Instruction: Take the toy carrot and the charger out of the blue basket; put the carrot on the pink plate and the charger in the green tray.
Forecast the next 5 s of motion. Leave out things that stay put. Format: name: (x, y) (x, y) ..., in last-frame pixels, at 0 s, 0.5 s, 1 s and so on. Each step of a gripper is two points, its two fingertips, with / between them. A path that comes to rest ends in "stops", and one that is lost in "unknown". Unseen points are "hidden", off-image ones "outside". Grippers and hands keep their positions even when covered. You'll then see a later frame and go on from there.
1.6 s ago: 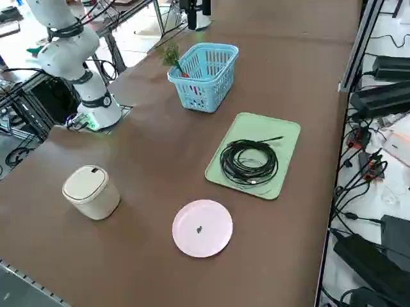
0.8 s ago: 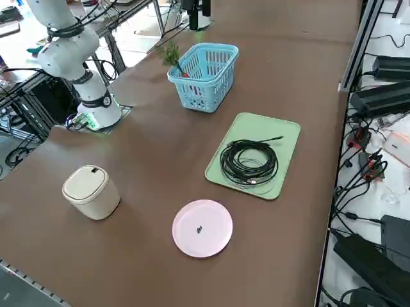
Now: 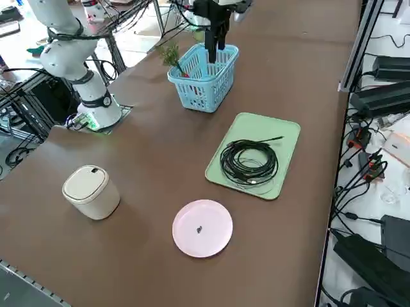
toy carrot with green leaves: (184, 74) (184, 74) (184, 74) (184, 74) (184, 75) (183, 75) (182, 75) (182, 75) (184, 72) (187, 66) (190, 50)
gripper: (212, 62)/(221, 49) (211, 68)/(221, 57) (200, 72)/(210, 62) (190, 73)/(200, 64) (183, 79)/(193, 71) (182, 85)/(192, 75) (181, 87)/(191, 77) (182, 88)/(188, 82) (182, 89)/(184, 87) (188, 80)/(190, 79) (190, 61)/(192, 60)

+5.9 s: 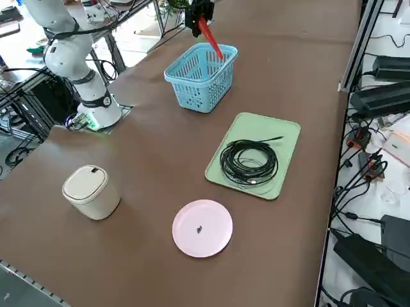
toy carrot with green leaves: (196, 23) (191, 41) (186, 92) (181, 143) (179, 178) (179, 199) (177, 204) (176, 209) (179, 214) (182, 219) (184, 221)
gripper: (195, 39)/(197, 37) (193, 60)/(196, 59) (193, 99)/(195, 97) (189, 156)/(192, 153) (187, 191)/(189, 188) (189, 207)/(192, 202) (186, 214)/(189, 208) (184, 216)/(189, 206) (181, 221)/(191, 200) (186, 219)/(197, 195) (190, 159)/(202, 138)

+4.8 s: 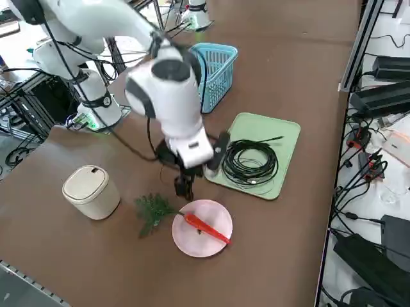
gripper: (189, 200)/(200, 176) (192, 113)/(205, 95) (201, 55)/(214, 42) (197, 45)/(212, 33) (194, 54)/(208, 43) (193, 64)/(204, 53) (198, 76)/(208, 65) (199, 85)/(208, 75) (204, 91)/(212, 80) (205, 95)/(213, 84) (205, 96)/(212, 86)

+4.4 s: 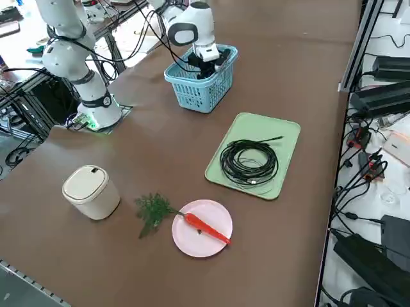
white charger with cable: hidden hidden hidden hidden hidden hidden hidden hidden hidden (208, 49) (217, 54)
gripper: (205, 95)/(213, 84) (205, 96)/(212, 86) (206, 96)/(211, 89) (208, 95)/(210, 92) (209, 94)/(210, 93) (210, 93)/(210, 92) (208, 90)/(209, 90) (203, 79)/(204, 79) (206, 60)/(206, 60) (208, 39)/(209, 39) (217, 25)/(217, 25)

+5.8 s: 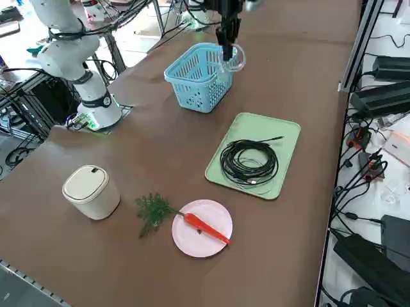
white charger with cable: (229, 63) (236, 80) (242, 97) (249, 114) (250, 122) (252, 130) (251, 139) (249, 149) stops
gripper: (228, 60)/(228, 59) (242, 82)/(242, 81) (244, 102)/(245, 101) (244, 109)/(245, 108) (245, 111)/(245, 108) (243, 120)/(244, 113) (245, 123)/(247, 107) (256, 110)/(257, 94) (230, 57)/(237, 43) (204, 32)/(219, 18) (203, 48)/(219, 34)

